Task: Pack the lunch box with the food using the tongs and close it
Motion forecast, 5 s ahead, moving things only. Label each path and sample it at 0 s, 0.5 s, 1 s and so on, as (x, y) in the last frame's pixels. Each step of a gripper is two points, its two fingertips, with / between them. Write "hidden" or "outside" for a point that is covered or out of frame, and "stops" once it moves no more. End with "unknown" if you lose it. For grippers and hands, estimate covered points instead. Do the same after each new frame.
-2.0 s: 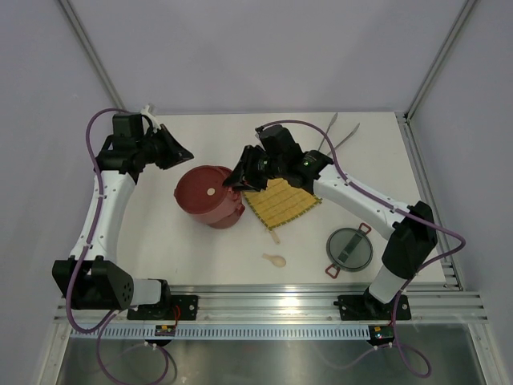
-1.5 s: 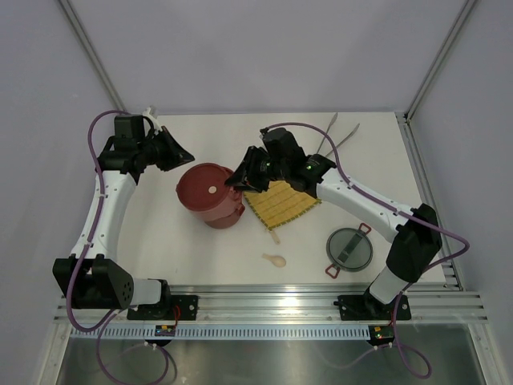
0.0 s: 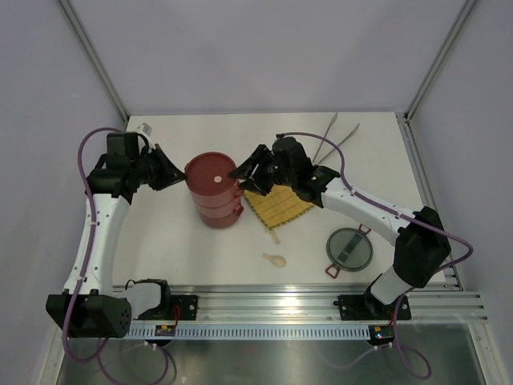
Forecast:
robot's left gripper: (185, 176)/(185, 176) (173, 183)/(173, 183) (183, 181)/(183, 181) (189, 178)/(189, 178) stops
robot's right gripper: (230, 175)/(240, 184) (263, 173)/(263, 173) (252, 185)/(252, 185) (240, 192)/(240, 192) (246, 195)/(246, 195) (219, 209)/(219, 209) (227, 202)/(227, 202) (221, 211)/(221, 211) (230, 207)/(230, 207) (230, 207)/(230, 207) (226, 213)/(226, 213)

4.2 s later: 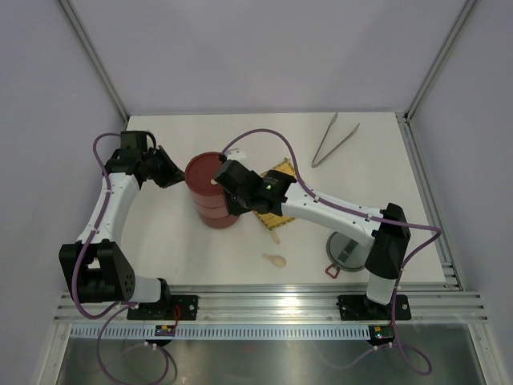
red lunch box tier with inner lid: (213, 180) (213, 180) (213, 180) (213, 180) (213, 180) (213, 180) (209, 178) (210, 177) (203, 168) (200, 167) (207, 184)
robot's left gripper: (187, 176)/(187, 176) (187, 176)/(187, 176) (187, 176)/(187, 176) (187, 176)/(187, 176) (183, 158)/(183, 158) (208, 158)/(208, 158) (209, 160)/(209, 160) (209, 160)/(209, 160) (191, 141)/(191, 141) (194, 147)/(194, 147) (203, 162)/(203, 162)
robot's right gripper: (231, 206)/(231, 206) (228, 209)/(228, 209) (231, 210)/(231, 210) (233, 209)/(233, 209) (250, 180)/(250, 180) (243, 195)/(243, 195) (238, 195)/(238, 195) (252, 195)/(252, 195) (249, 207)/(249, 207) (238, 202)/(238, 202) (245, 209)/(245, 209)

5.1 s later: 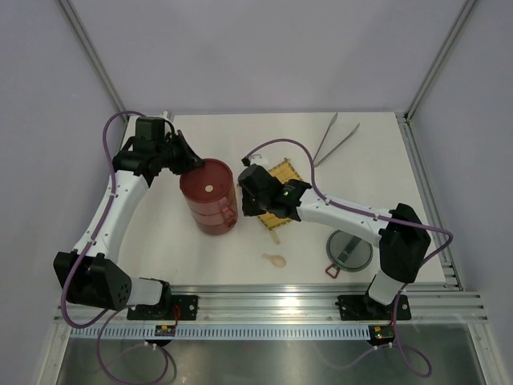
robot's left gripper: (203, 162)/(203, 162) (200, 154)/(200, 154) (179, 151)/(179, 151) (178, 157)/(178, 157) (179, 161)/(179, 161) (173, 159)/(173, 159) (172, 159)/(172, 159) (175, 161)/(175, 161) (196, 157)/(196, 157) (194, 161)/(194, 161) (168, 156)/(168, 156)
robot's right gripper: (244, 207)/(244, 207) (242, 225)/(242, 225) (220, 231)/(220, 231) (214, 227)/(214, 227) (226, 226)/(226, 226) (216, 219)/(216, 219) (223, 219)/(223, 219) (226, 237)/(226, 237) (248, 233)/(248, 233) (235, 209)/(235, 209) (246, 218)/(246, 218)

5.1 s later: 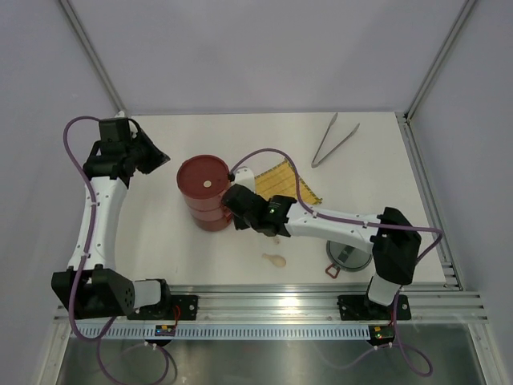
red lunch box tier with inner lid: (204, 184) (196, 176) (203, 177) (214, 180) stops
stacked red lunch box tiers: (210, 205) (202, 198) (209, 199) (219, 202) stops
robot's left gripper: (168, 157)/(168, 157) (169, 169)/(169, 169) (176, 188)/(176, 188) (190, 201)/(190, 201) (181, 175)/(181, 175) (188, 182)/(188, 182) (192, 179)/(192, 179) (191, 174)/(191, 174) (183, 175)/(183, 175) (182, 174)/(183, 174) (191, 170)/(192, 169)
robot's right gripper: (238, 216)/(238, 216) (237, 213)/(237, 213) (257, 218)/(257, 218) (253, 216)/(253, 216) (256, 213)/(256, 213) (254, 212)/(254, 212) (254, 213)/(254, 213) (255, 213)/(255, 213) (239, 200)/(249, 198) (214, 167)/(225, 163) (215, 168)/(225, 164)

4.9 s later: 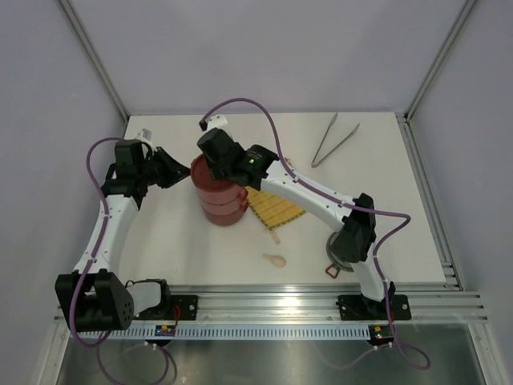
robot's left gripper: (190, 172)/(191, 170) (193, 165)/(194, 164) (192, 167)/(192, 166) (190, 172)/(191, 172) (194, 160)/(194, 160) (210, 168)/(211, 168) (202, 187)/(202, 187) (191, 177)/(191, 177) (205, 172)/(205, 172) (191, 173)/(191, 173) (173, 174)/(173, 174)
robot's right gripper: (215, 168)/(225, 164) (215, 168)/(223, 165) (213, 172)/(220, 168) (215, 179)/(221, 175) (244, 179)/(250, 177) (244, 221)/(248, 220) (249, 201)/(254, 199) (255, 195)/(259, 194) (251, 195)/(256, 194) (250, 191)/(254, 190) (288, 190)/(309, 191)

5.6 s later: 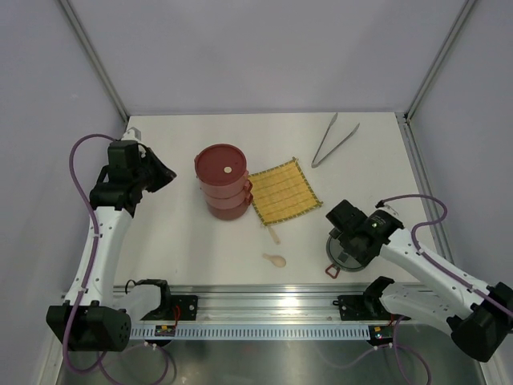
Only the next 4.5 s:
transparent grey lid with red latches: (350, 249) (345, 244) (336, 209) (311, 133) (264, 119) (232, 143) (226, 161) (220, 165) (220, 162) (220, 159)
robot's right gripper: (339, 237)/(357, 254) (342, 237)/(348, 242) (346, 221)/(352, 225) (311, 123)/(318, 123) (265, 127)/(271, 123) (234, 142)/(238, 136) (226, 155)/(229, 150) (218, 160)/(221, 155) (215, 155)/(219, 149) (217, 153)/(220, 147)

